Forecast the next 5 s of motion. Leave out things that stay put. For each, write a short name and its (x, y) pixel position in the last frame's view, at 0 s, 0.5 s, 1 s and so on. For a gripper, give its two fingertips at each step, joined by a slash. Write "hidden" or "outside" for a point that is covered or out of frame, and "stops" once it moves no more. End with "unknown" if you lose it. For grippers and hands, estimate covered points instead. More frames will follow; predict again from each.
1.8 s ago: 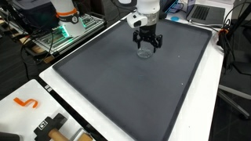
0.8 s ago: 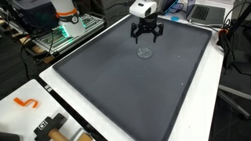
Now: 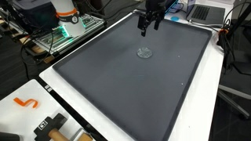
gripper: (144, 36)/(155, 30) (147, 29)/(153, 25) (149, 28)/(152, 27) (150, 31)/(152, 30) (149, 32)/(152, 31) (152, 34)/(155, 34) (153, 38)/(159, 36) (153, 44)/(163, 37) (153, 50)/(166, 41) (150, 56)/(165, 47) (141, 55)/(157, 48)

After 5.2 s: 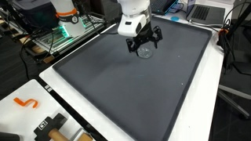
gripper: (138, 55)/(155, 48) (135, 51)/(152, 44) (133, 48)/(149, 40) (131, 45)/(146, 36) (131, 38)/(144, 29) (131, 33)/(142, 24) (130, 26)/(140, 18) (132, 20)/(141, 14) (134, 19)/(142, 12) (134, 18)/(143, 12) (140, 22)/(142, 14)

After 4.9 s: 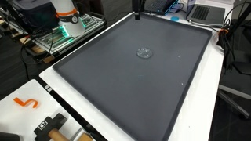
gripper: (138, 20)/(142, 13) (144, 29)/(142, 21) (146, 39)/(143, 30) (147, 40)/(143, 31) (146, 47)/(141, 37) (148, 52)/(144, 42) (147, 55)/(143, 46) (146, 56)/(143, 47) (146, 54)/(145, 51) (146, 53)/(146, 52) (146, 53)/(146, 52)

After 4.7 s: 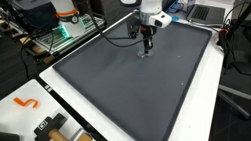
gripper: (146, 53)/(146, 52) (146, 53)/(146, 52) (147, 55)/(146, 50) (149, 56)/(146, 46) (149, 54)/(147, 45) (153, 45)/(150, 36) (156, 33)/(153, 27) (157, 25)/(153, 22) (154, 19)/(152, 18) (153, 16)/(153, 16) (155, 14)/(155, 15)

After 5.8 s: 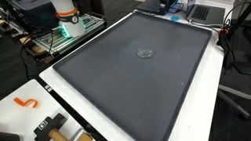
gripper: (162, 14)/(166, 12) (163, 23)/(173, 16) (155, 36)/(170, 25) (143, 44)/(160, 34) (137, 46)/(155, 36) (135, 45)/(151, 33) (134, 43)/(148, 31) (133, 42)/(143, 29) (131, 41)/(136, 29) (130, 40)/(132, 29) (131, 38)/(133, 28)

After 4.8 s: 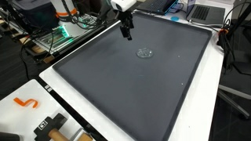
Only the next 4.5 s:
gripper: (130, 39)/(132, 29) (133, 37)/(134, 26) (137, 34)/(139, 23) (141, 30)/(145, 19) (142, 29)/(146, 18) (140, 33)/(148, 24) (135, 41)/(148, 35) (135, 42)/(149, 38) (137, 47)/(151, 43) (138, 51)/(151, 47)

